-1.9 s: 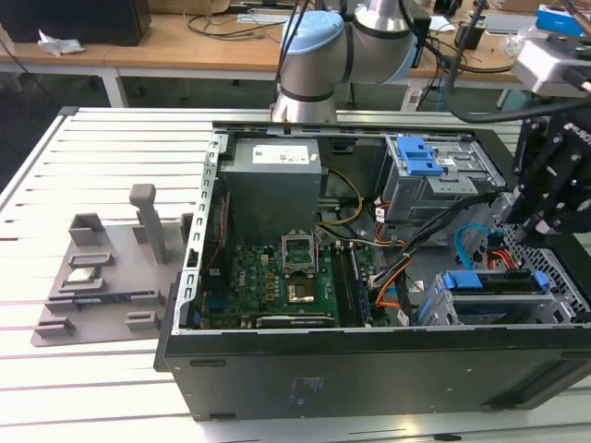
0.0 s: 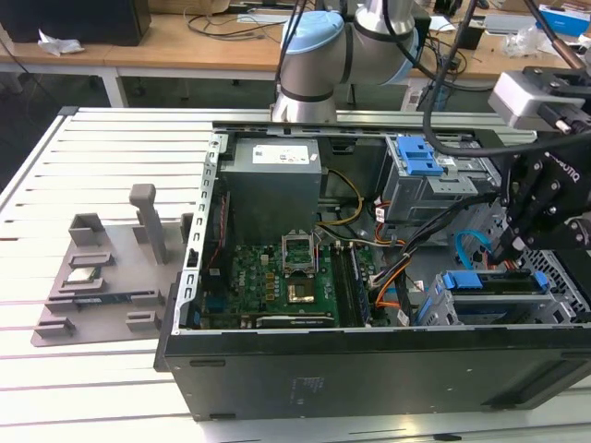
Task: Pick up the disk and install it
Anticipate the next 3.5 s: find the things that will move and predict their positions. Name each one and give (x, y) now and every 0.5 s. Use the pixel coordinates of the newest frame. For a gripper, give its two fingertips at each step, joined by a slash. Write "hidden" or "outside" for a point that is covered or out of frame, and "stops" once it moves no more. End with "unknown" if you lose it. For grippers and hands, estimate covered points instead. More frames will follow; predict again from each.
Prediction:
gripper: (495, 257)/(495, 257) (497, 263)/(497, 263) (502, 274)/(503, 275) (506, 279)/(506, 279) (504, 279)/(504, 279) (500, 276)/(500, 276) (496, 271)/(496, 271) (495, 272)/(495, 272)

